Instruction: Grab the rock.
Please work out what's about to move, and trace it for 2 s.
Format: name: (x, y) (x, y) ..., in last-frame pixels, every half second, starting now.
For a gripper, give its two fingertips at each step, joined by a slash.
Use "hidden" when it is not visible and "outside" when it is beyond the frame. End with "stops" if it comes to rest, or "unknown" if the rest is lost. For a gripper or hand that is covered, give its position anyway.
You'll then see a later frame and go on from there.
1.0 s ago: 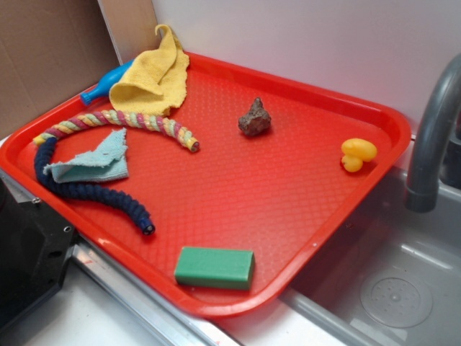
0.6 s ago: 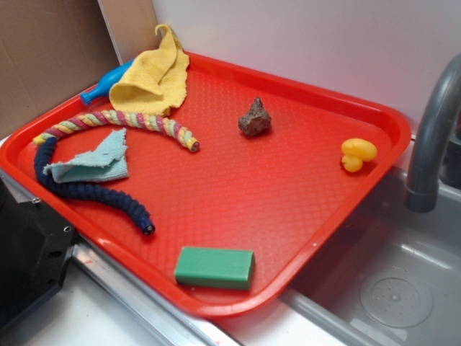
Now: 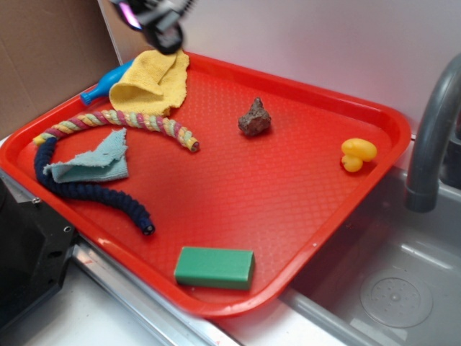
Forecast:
brown rock: (255, 119) (255, 119) (255, 119) hidden (229, 91)
robot's right gripper: (149, 23)/(174, 39) (205, 66)/(230, 89) (233, 98)/(257, 120) (252, 112)/(274, 134) (248, 108)/(262, 123)

